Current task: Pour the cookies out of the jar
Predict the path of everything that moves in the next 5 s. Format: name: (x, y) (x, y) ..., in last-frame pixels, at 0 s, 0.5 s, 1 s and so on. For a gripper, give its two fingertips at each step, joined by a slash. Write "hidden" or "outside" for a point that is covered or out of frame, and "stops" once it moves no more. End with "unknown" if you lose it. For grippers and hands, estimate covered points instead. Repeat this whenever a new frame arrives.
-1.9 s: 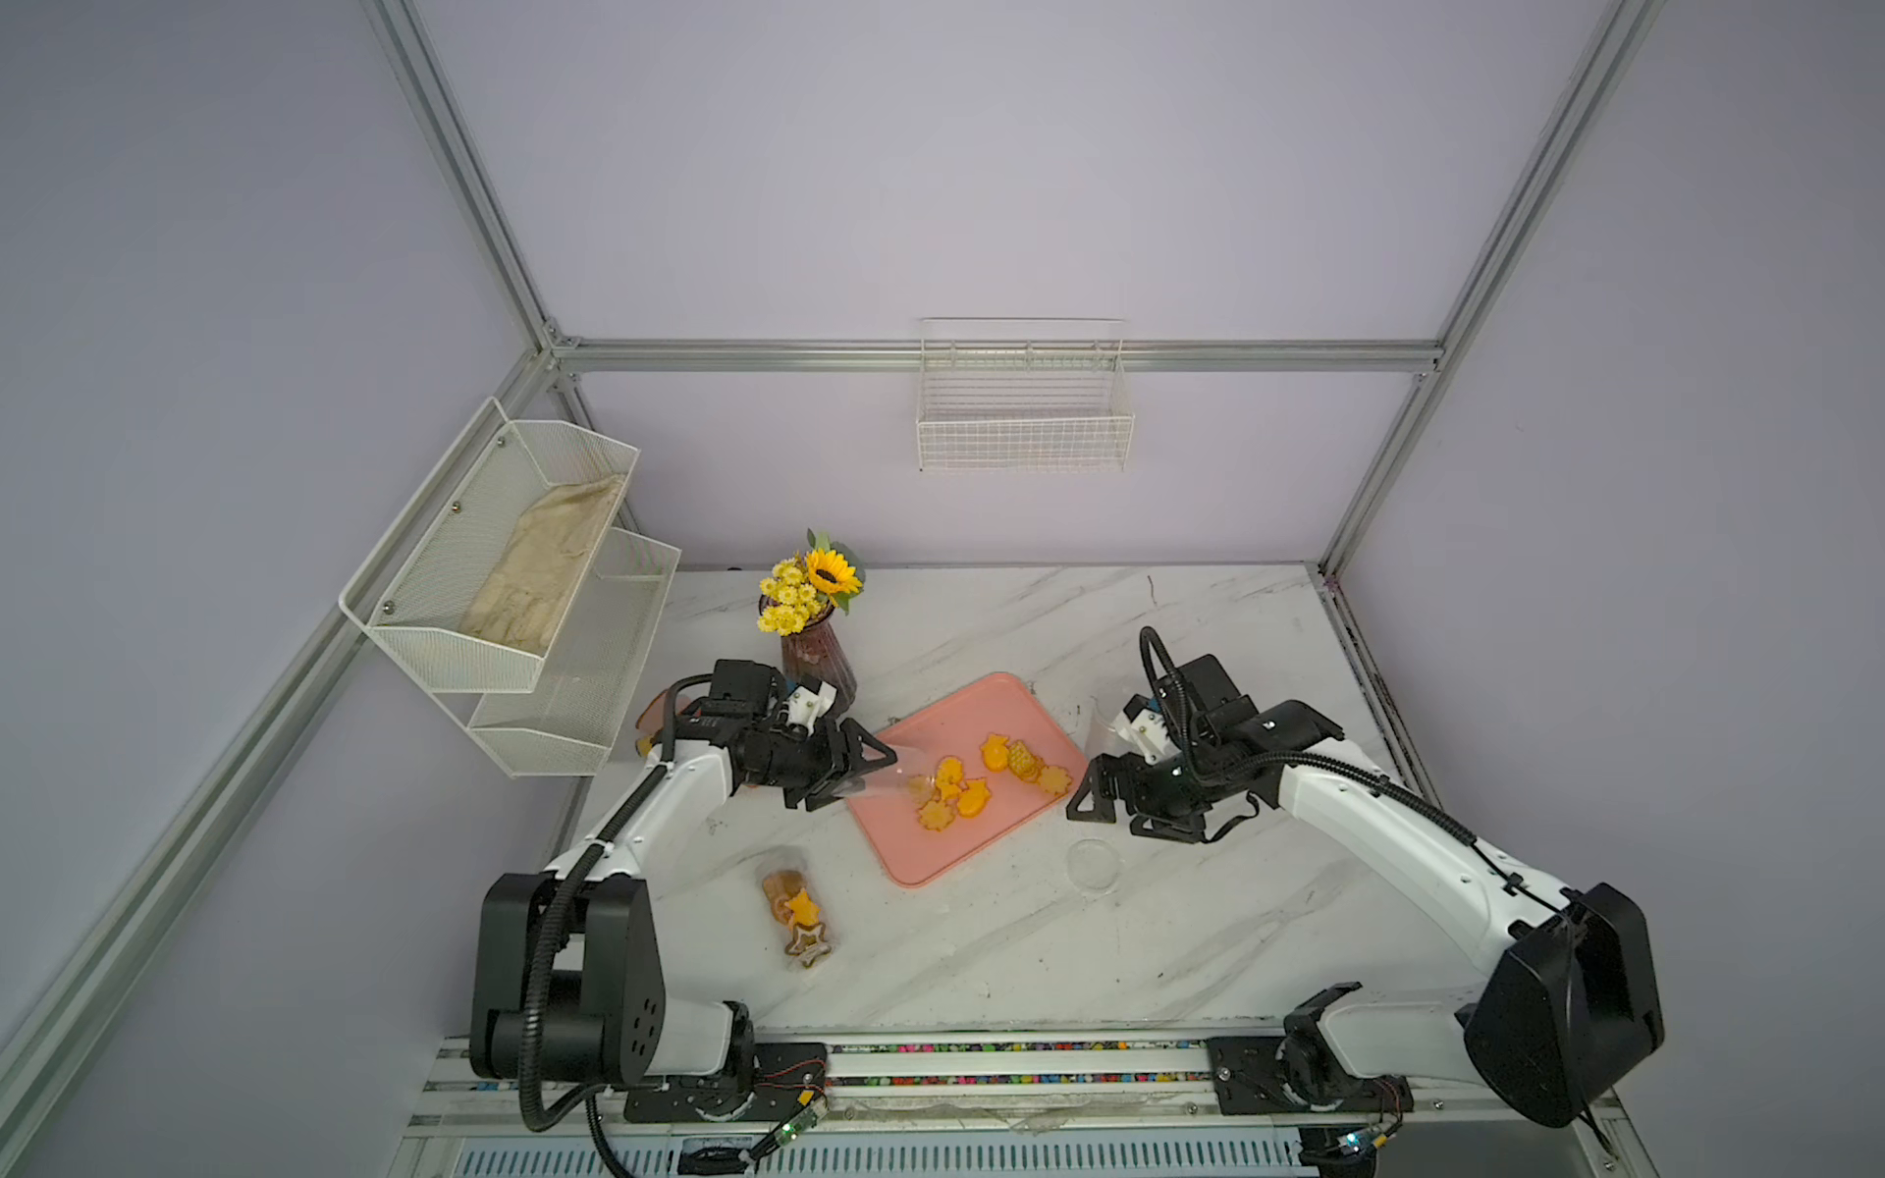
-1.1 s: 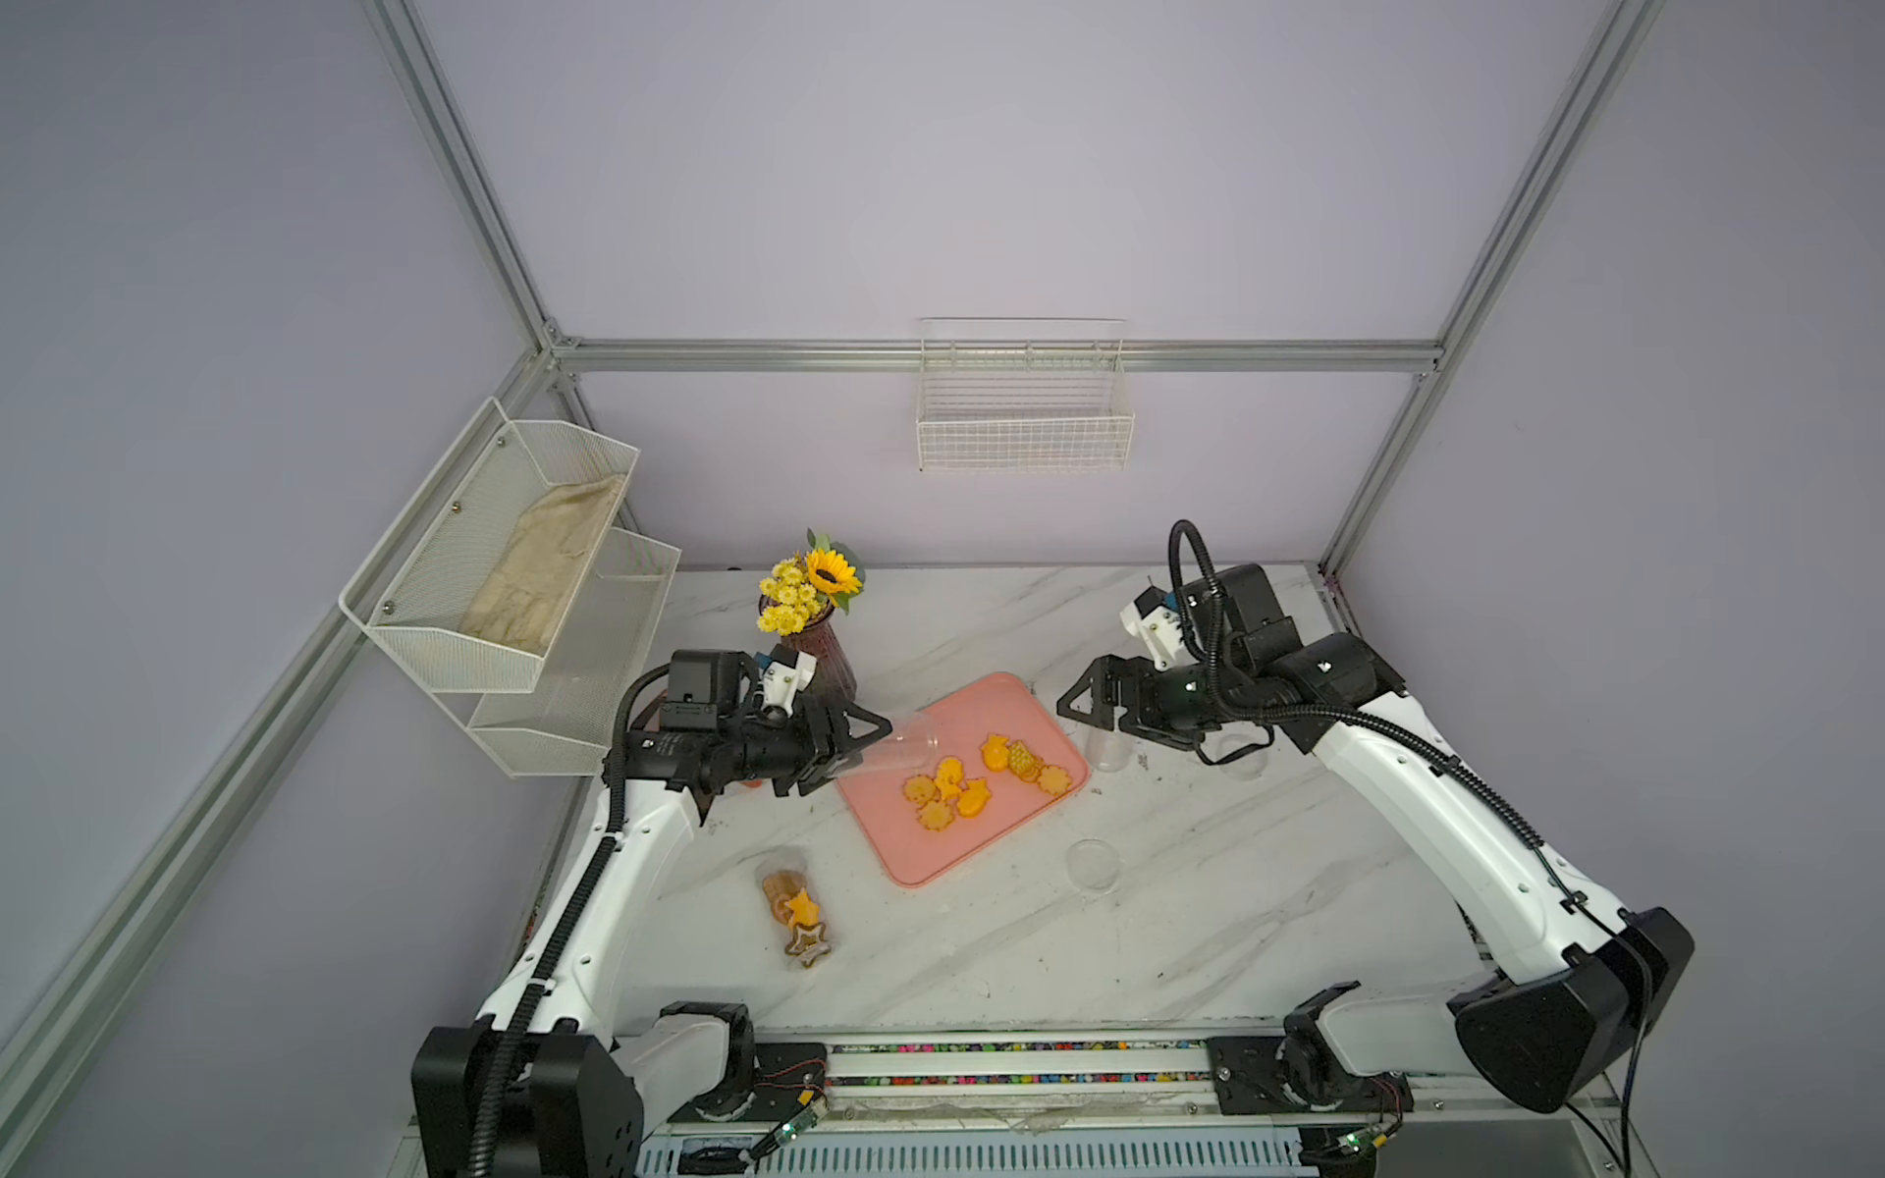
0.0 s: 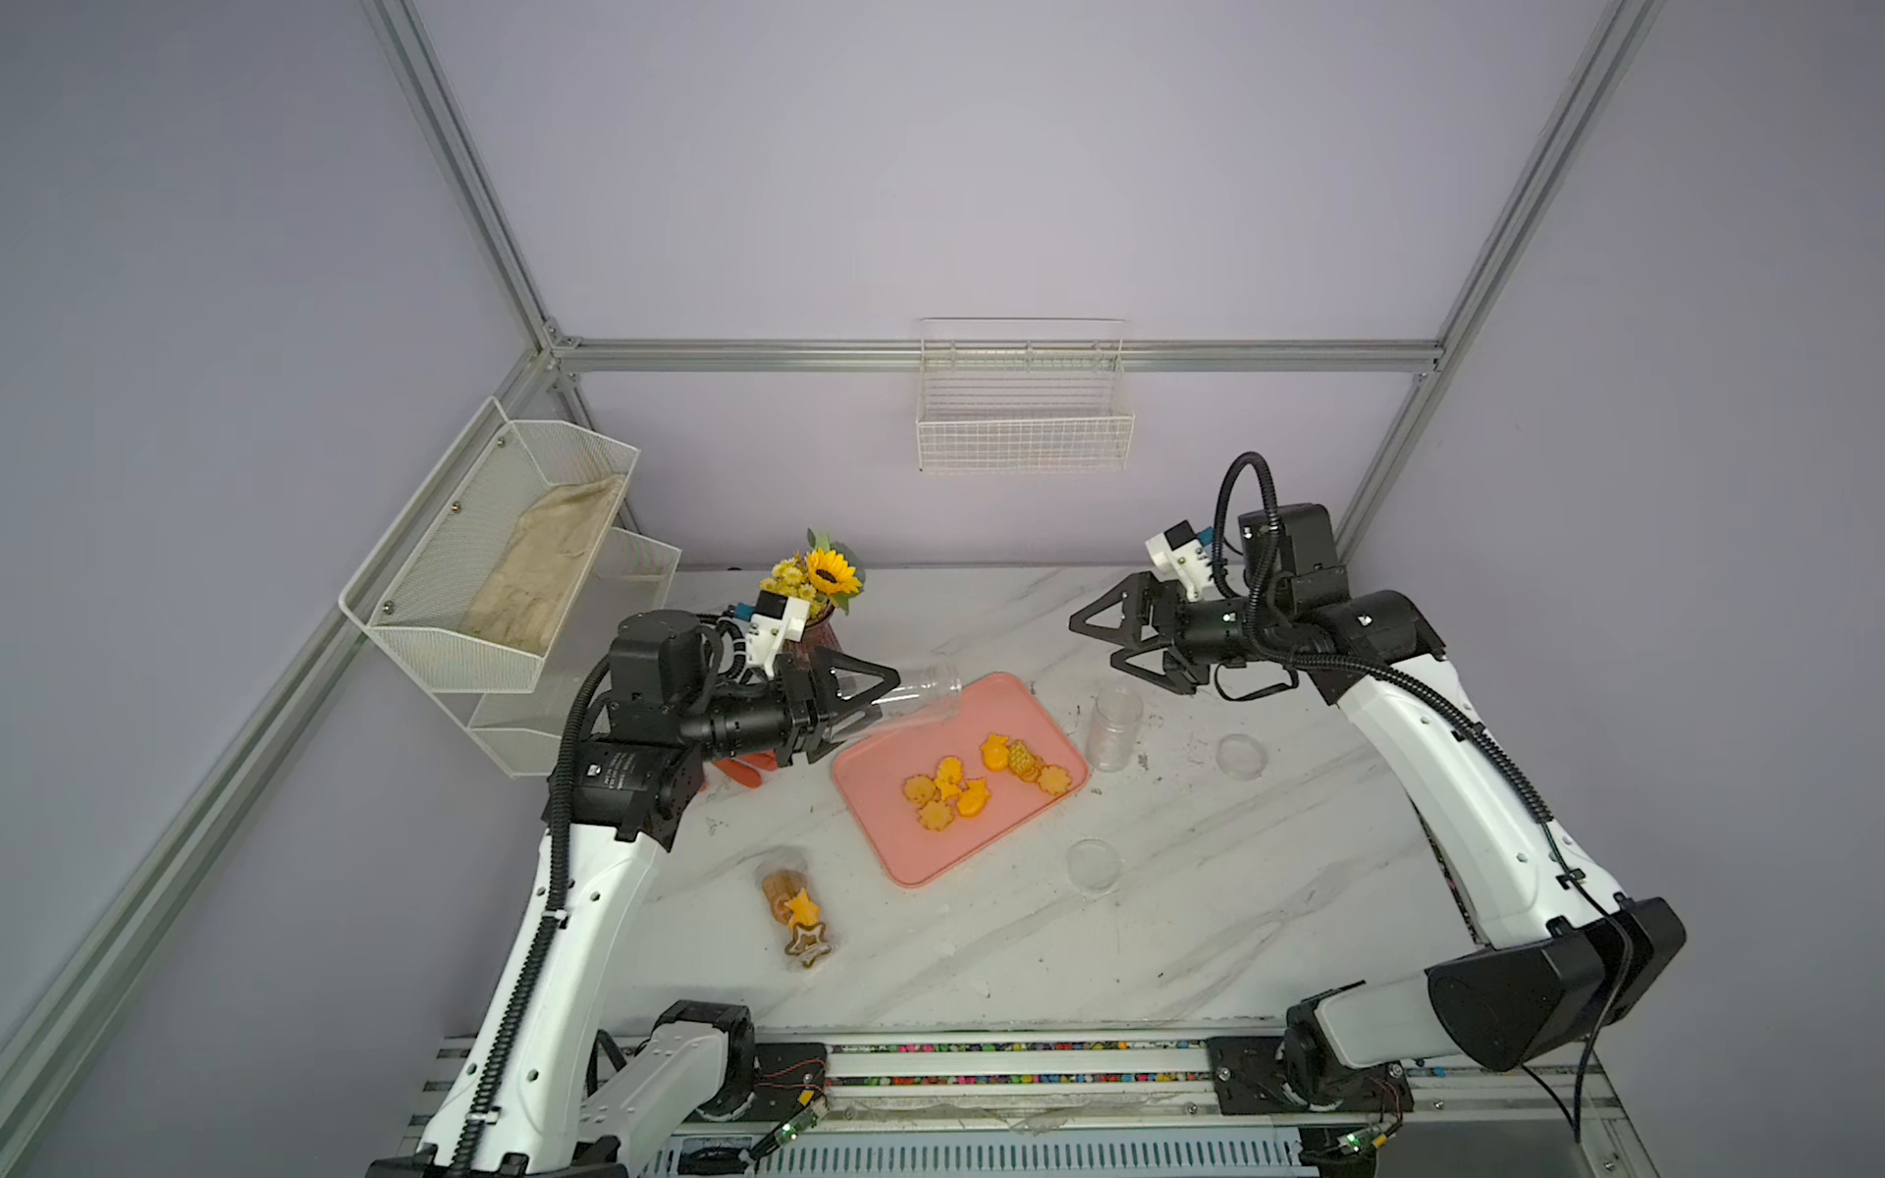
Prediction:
empty clear plastic jar: (910, 704) (910, 700) (911, 682) (915, 644) (916, 631) (918, 630) (919, 630) (919, 630) (931, 633) (986, 676) (1022, 775)
robot's left gripper: (880, 708)/(896, 677) (897, 693)/(907, 666) (887, 661)/(894, 625) (891, 633)/(892, 593) (894, 627)/(894, 586) (898, 627)/(898, 586) (898, 626)/(898, 585) (898, 625)/(898, 579) (891, 659)/(902, 596) (836, 697)/(853, 633) (834, 705)/(852, 642)
robot's right gripper: (1073, 622)/(1111, 660) (1067, 610)/(1085, 660) (1065, 628)/(1080, 680) (1005, 626)/(1017, 673) (974, 623)/(981, 668) (927, 637)/(937, 681) (925, 631)/(931, 665) (925, 631)/(931, 661) (937, 635)/(946, 664) (1000, 685)/(1021, 709) (1037, 777)/(1077, 788)

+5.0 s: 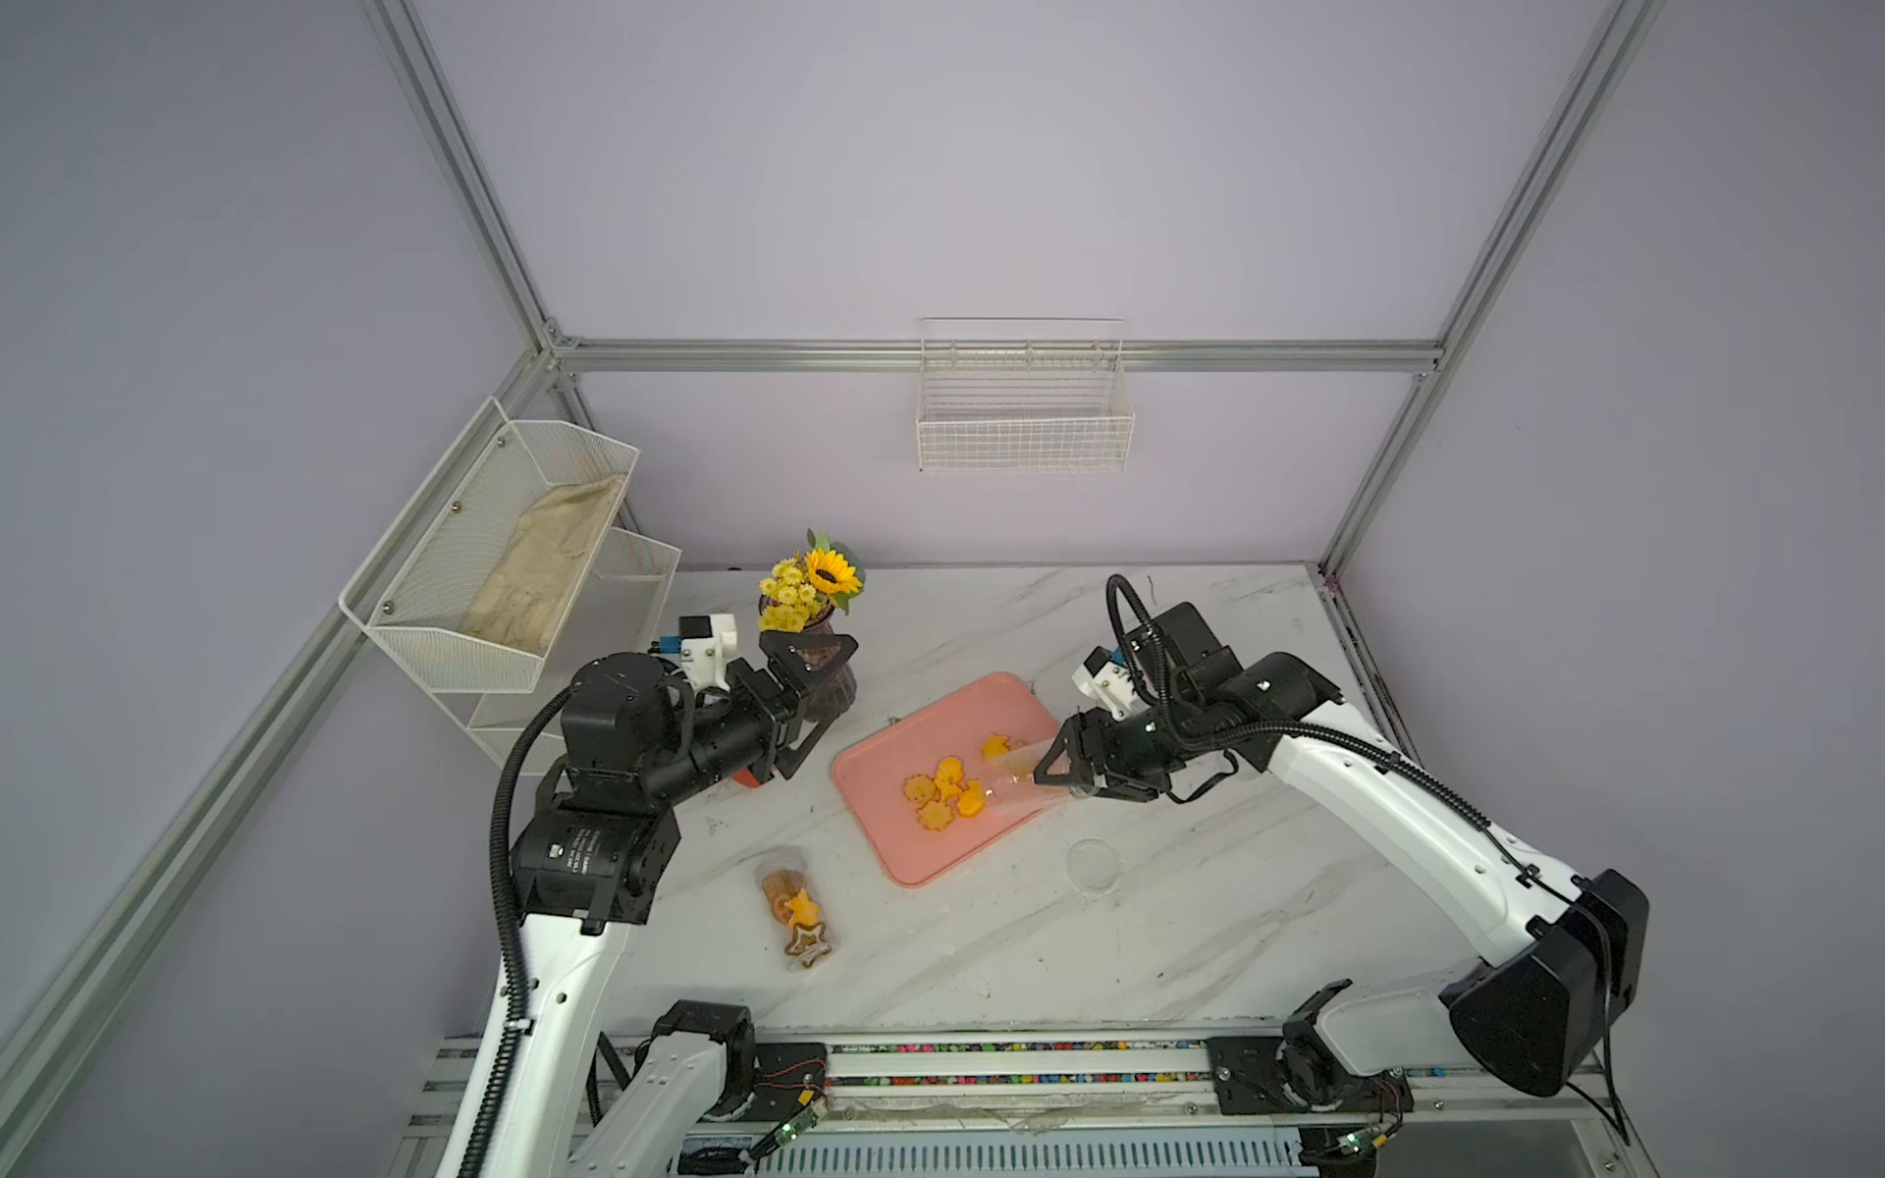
empty clear plastic jar: (1022, 775) (1047, 824) (1057, 844) (1068, 838) (1078, 830) (1078, 828) (1081, 825) (1081, 825) hidden hidden (1081, 825)
robot's left gripper: (834, 705)/(852, 642) (833, 734)/(853, 672) (833, 740)/(855, 678) (832, 738)/(854, 677) (833, 738)/(855, 676) (832, 737)/(855, 674) (821, 762)/(852, 698) (747, 786)/(788, 716) (702, 809)/(742, 737) (692, 834)/(733, 761) (690, 851)/(731, 777)
robot's right gripper: (1037, 777)/(1077, 788) (1051, 823)/(1096, 827) (1044, 850)/(1090, 844) (1060, 841)/(1107, 829) (1057, 840)/(1118, 822) (1048, 829)/(1119, 809) (1031, 769)/(1106, 756) (895, 830)/(964, 813) (807, 910)/(876, 880) (774, 919)/(842, 889) (764, 908)/(832, 876)

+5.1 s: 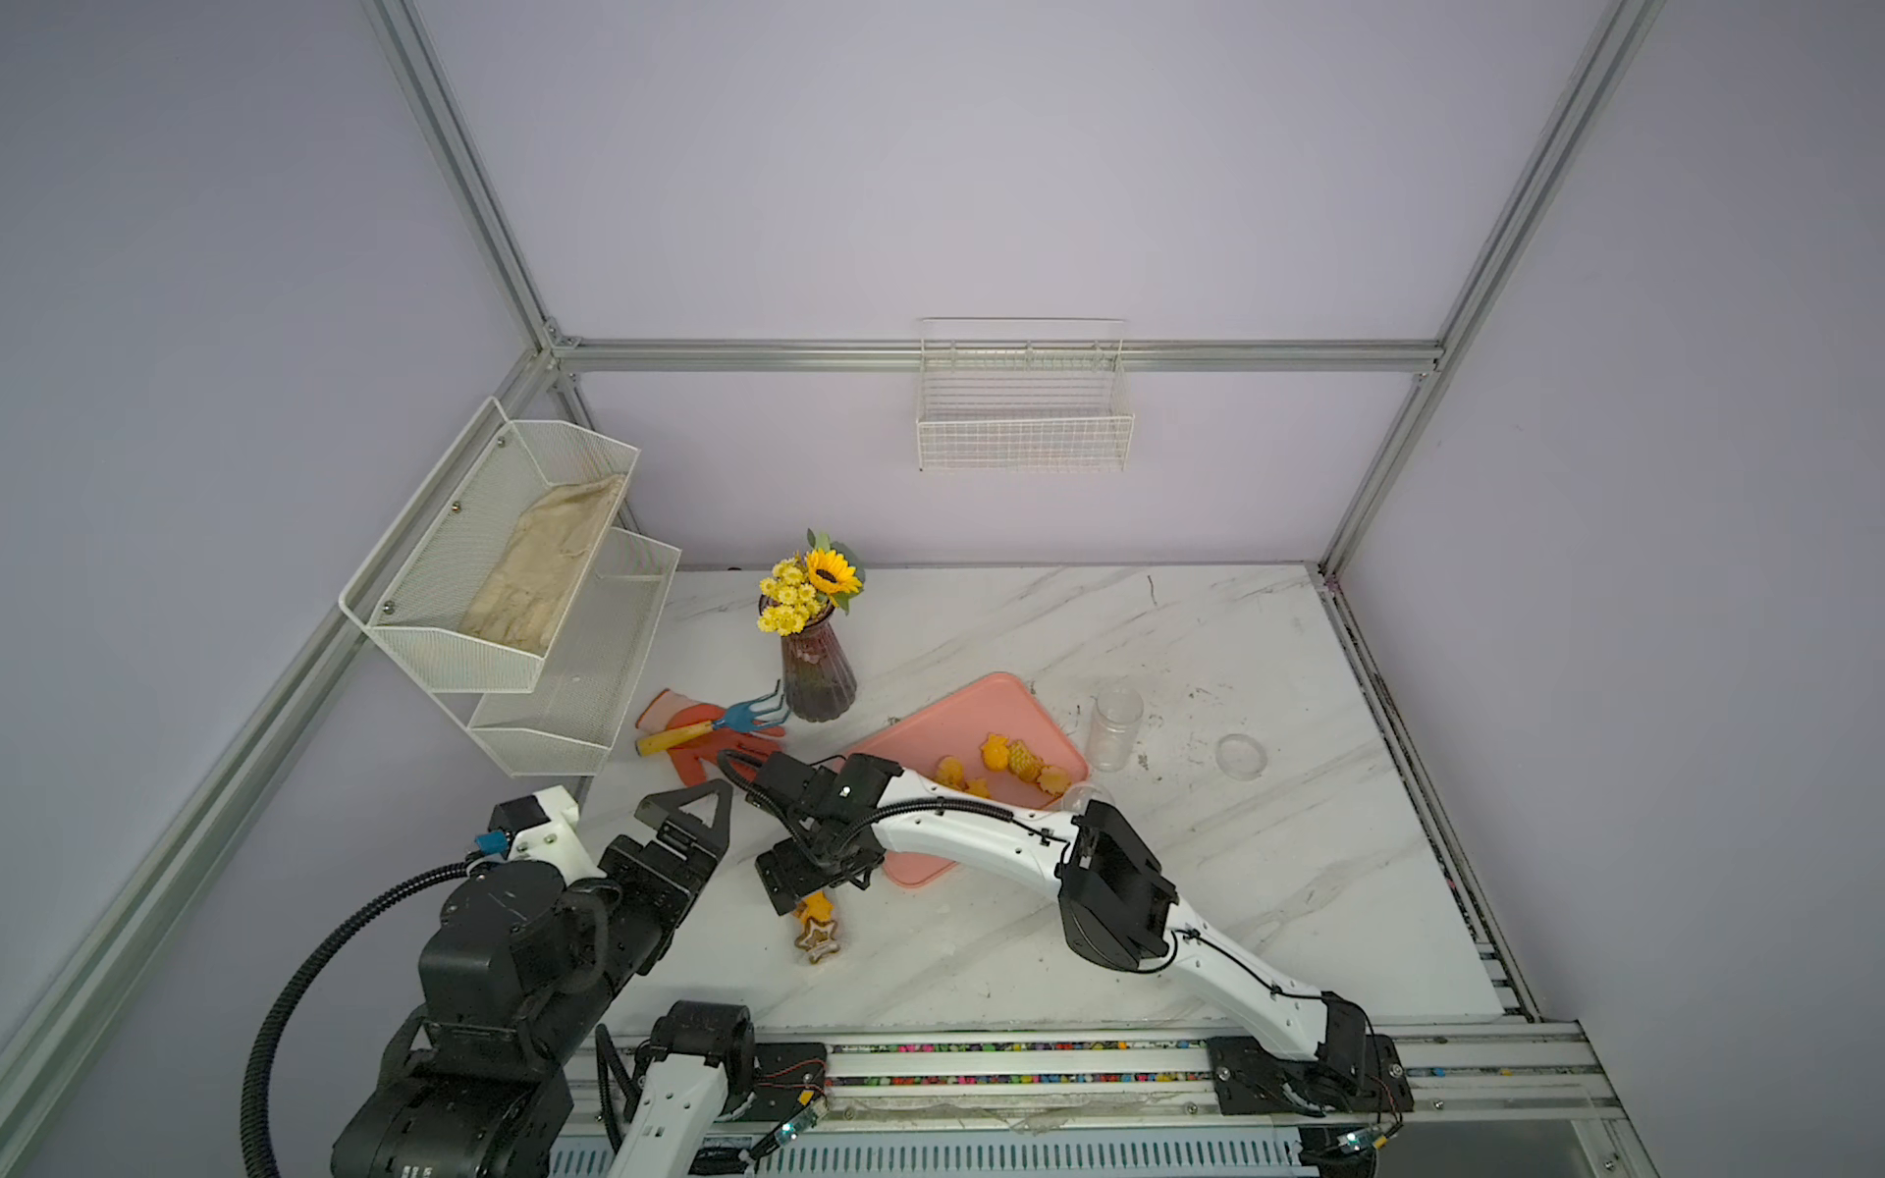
clear jar filled with cookies: (810, 907) (822, 904) (822, 901) (853, 823) (917, 741) (1010, 667) (1038, 644) (1056, 626) (1081, 571) (1091, 562) (1096, 581)
clear round jar lid: hidden hidden hidden hidden hidden (1069, 633) (1088, 626) (1110, 614) (1138, 565) (1153, 556) (1160, 575)
robot's left gripper: (688, 856)/(729, 782) (686, 858)/(727, 783) (685, 861)/(725, 787) (717, 853)/(756, 780) (799, 819)/(823, 748) (899, 752)/(919, 688) (933, 723)/(949, 665) (945, 732)/(961, 678) (973, 706)/(979, 661) (999, 686)/(999, 640) (1033, 655)/(1035, 607)
robot's right gripper: (772, 903)/(836, 872) (778, 900)/(828, 877) (785, 888)/(836, 871) (824, 802)/(871, 808) (906, 684)/(944, 708) (1013, 627)/(1041, 665) (1036, 618)/(1061, 660) (1066, 590)/(1079, 637) (1101, 529)/(1100, 582) (1118, 522)/(1109, 578) (1122, 541)/(1113, 597)

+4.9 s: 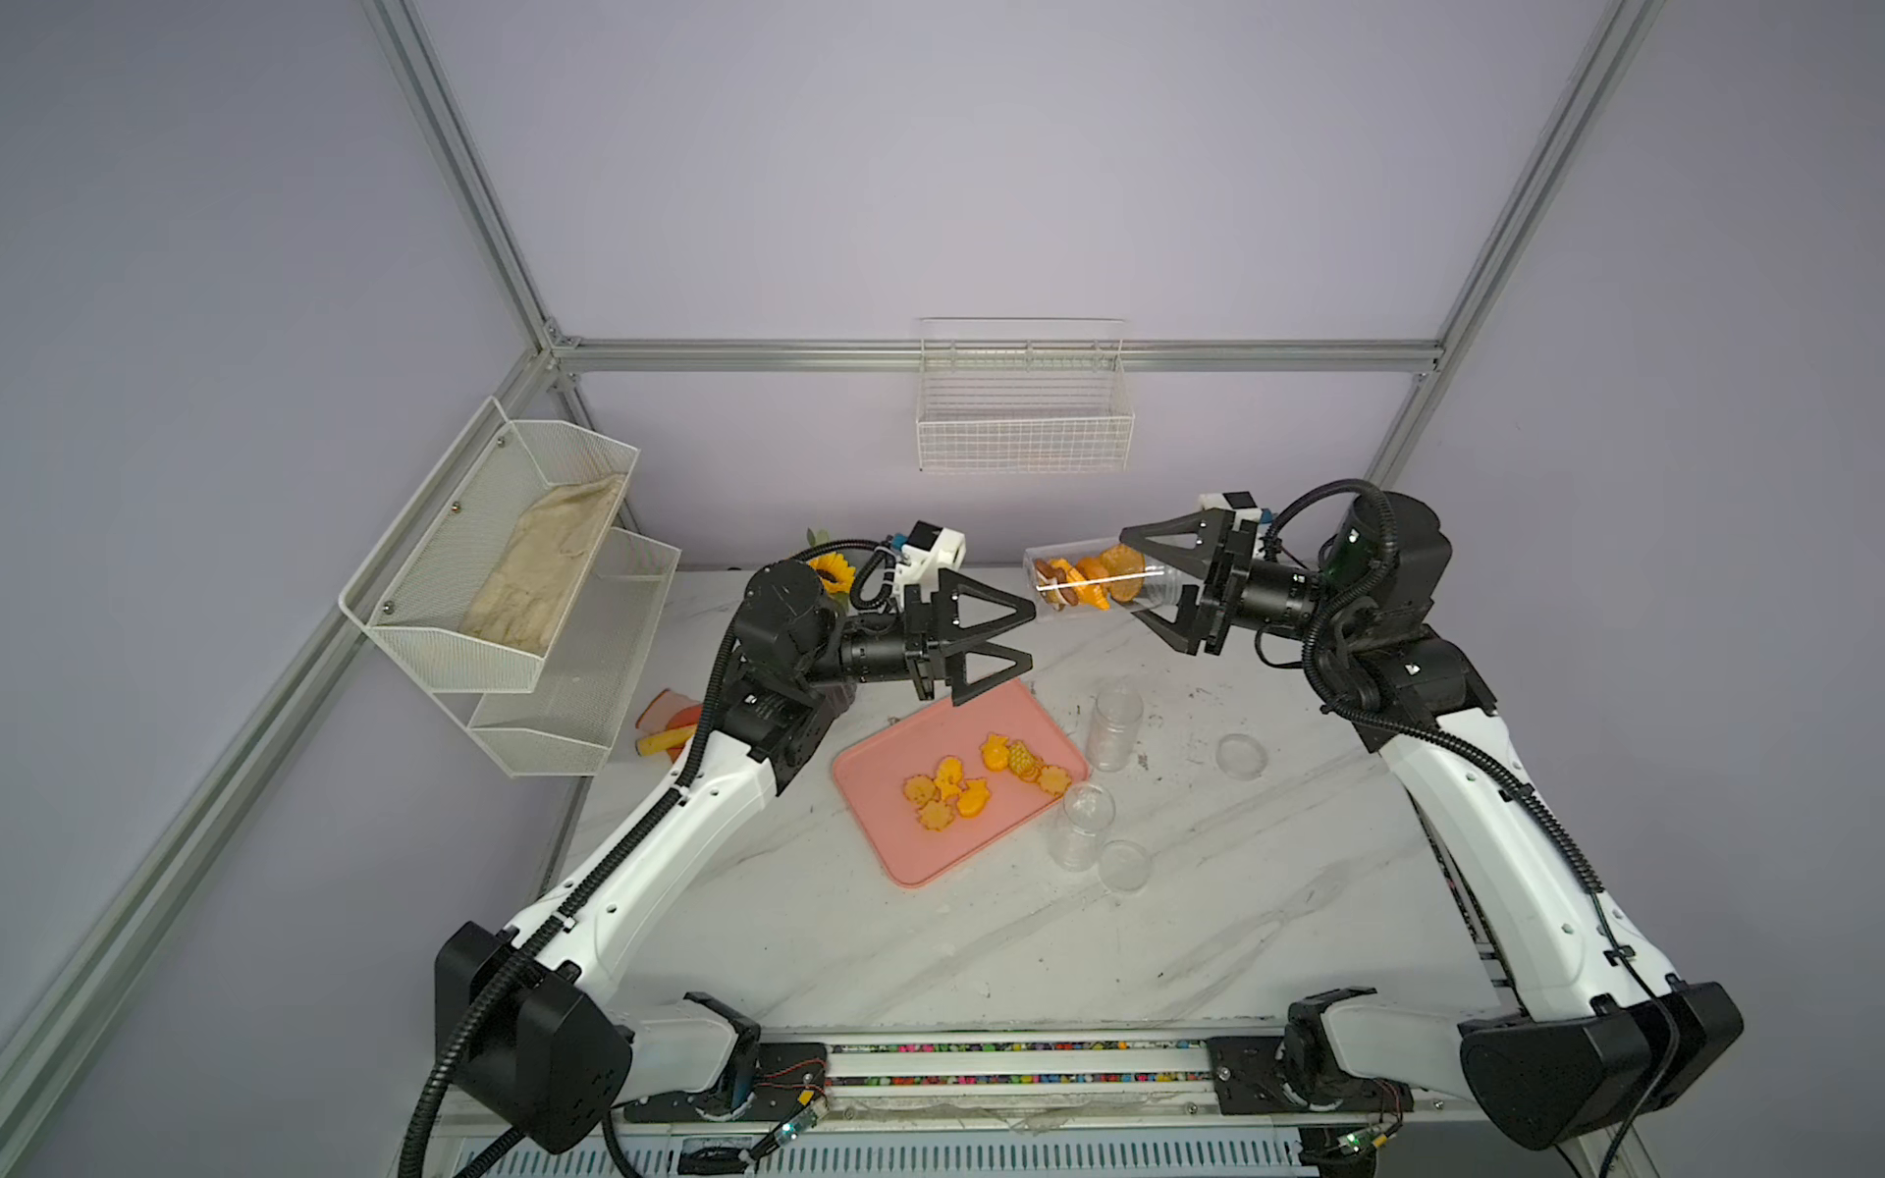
clear jar filled with cookies: (1096, 577) (1099, 604) (1080, 622) (1077, 624) (1074, 626) (1072, 627) (1072, 624) (1075, 621) (1075, 618) (1019, 596) (989, 599)
clear round jar lid: (1160, 571) (1160, 598) (1142, 613) (1140, 616) (1138, 619) (1137, 621) (1137, 618) (1140, 613) (1140, 610) (1082, 582) (1051, 582)
robot's left gripper: (1030, 659)/(1031, 611) (1047, 648)/(1050, 598) (1049, 644)/(1055, 590) (1051, 643)/(1056, 590) (1058, 640)/(1063, 593) (1061, 640)/(1065, 599) (1061, 636)/(1065, 598) (1063, 634)/(1065, 597) (1060, 630)/(1063, 595) (1019, 606)/(1018, 570) (980, 613)/(975, 579)
robot's right gripper: (1124, 536)/(1114, 592) (1117, 562)/(1109, 617) (1099, 581)/(1093, 634) (1092, 580)/(1086, 633) (1089, 581)/(1083, 633) (1088, 588)/(1087, 638) (1089, 585)/(1087, 638) (1085, 573)/(1085, 641) (1087, 569)/(1086, 637) (1112, 546)/(1107, 612) (1115, 545)/(1119, 604)

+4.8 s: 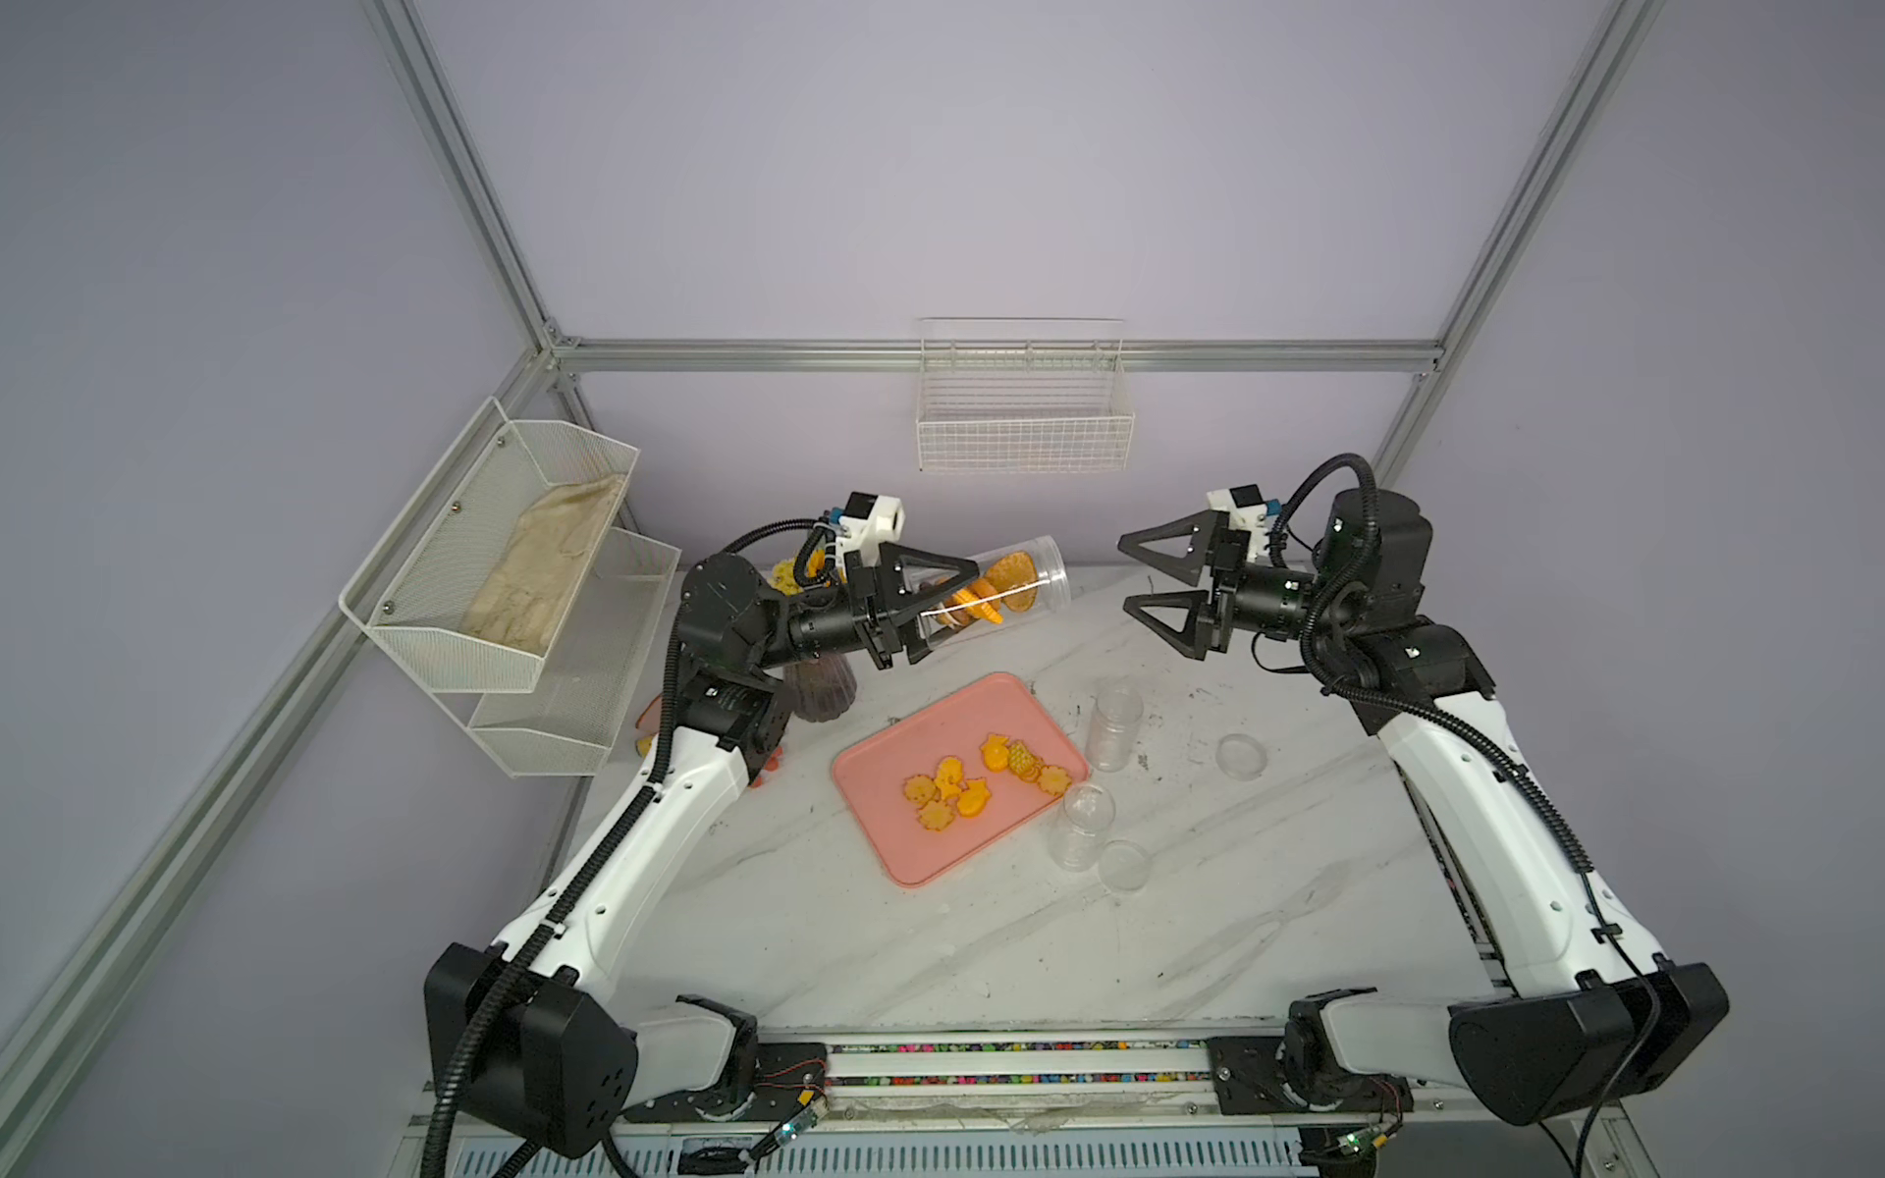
clear jar filled with cookies: (990, 589) (988, 620) (984, 645) (984, 658) (984, 669) stops
clear round jar lid: (1051, 571) (1050, 604) (1046, 636) (1047, 651) (1049, 663) (1049, 666) (1049, 666) (1047, 666) (1047, 669) (1050, 677) (1059, 680)
robot's left gripper: (981, 605)/(975, 572) (976, 635)/(972, 602) (972, 659)/(967, 629) (969, 678)/(967, 649) (969, 678)/(967, 650) (969, 677)/(967, 649) (968, 676)/(966, 649) (967, 674)/(965, 651) (967, 681)/(966, 655) (970, 684)/(970, 655) (978, 680)/(980, 649)
robot's right gripper: (1121, 544)/(1125, 603) (1086, 560)/(1087, 617) (1033, 593)/(1039, 648) (1035, 584)/(1039, 643) (1048, 625)/(1049, 682) (1033, 646)/(1035, 693) (1032, 647)/(1033, 690) (1032, 661)/(1029, 682) (1034, 694)/(1027, 677) (1036, 717)/(1037, 655) (1040, 712)/(1050, 643)

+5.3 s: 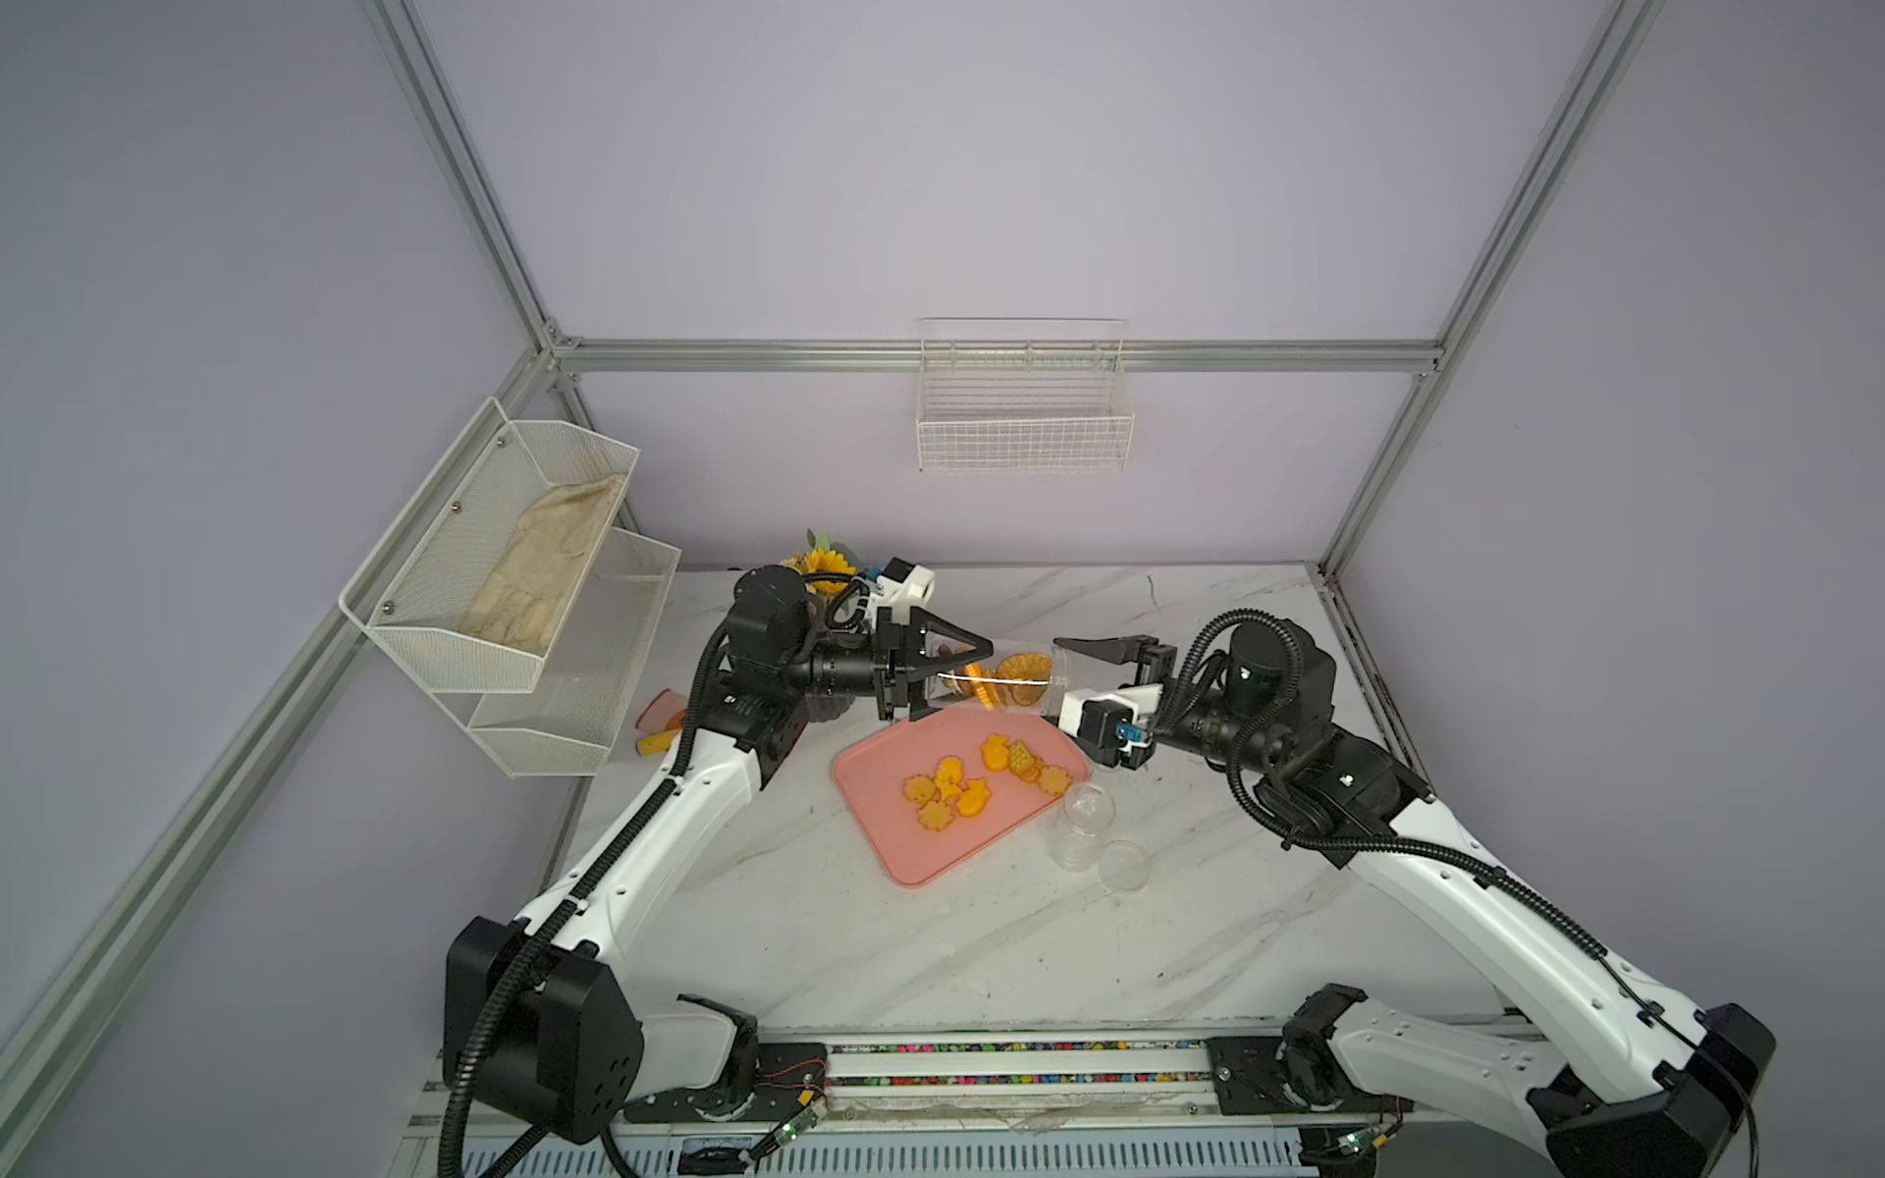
clear jar filled with cookies: (993, 680) (987, 674) (980, 684) (972, 694) (959, 704) (954, 704) (954, 706) (950, 706) (938, 716) (918, 730) (904, 739)
clear round jar lid: (1066, 680) (1102, 671) (1092, 750) (1076, 829) (1037, 895) (1016, 908) stops
robot's left gripper: (983, 680)/(986, 648) (971, 672)/(974, 639) (967, 669)/(969, 637) (956, 693)/(958, 663) (939, 699)/(938, 673) (935, 700)/(935, 673) (934, 702)/(934, 675) (931, 700)/(931, 673) (926, 710)/(926, 684) (903, 727)/(902, 701) (890, 743)/(890, 717)
robot's right gripper: (1048, 706)/(1060, 641) (1078, 695)/(1095, 635) (1081, 733)/(1098, 672) (1072, 852)/(1074, 792) (1042, 935)/(1036, 879) (1027, 931)/(1027, 859) (1020, 918)/(1022, 839) (1037, 916)/(1042, 824) (1051, 890)/(1075, 798) stops

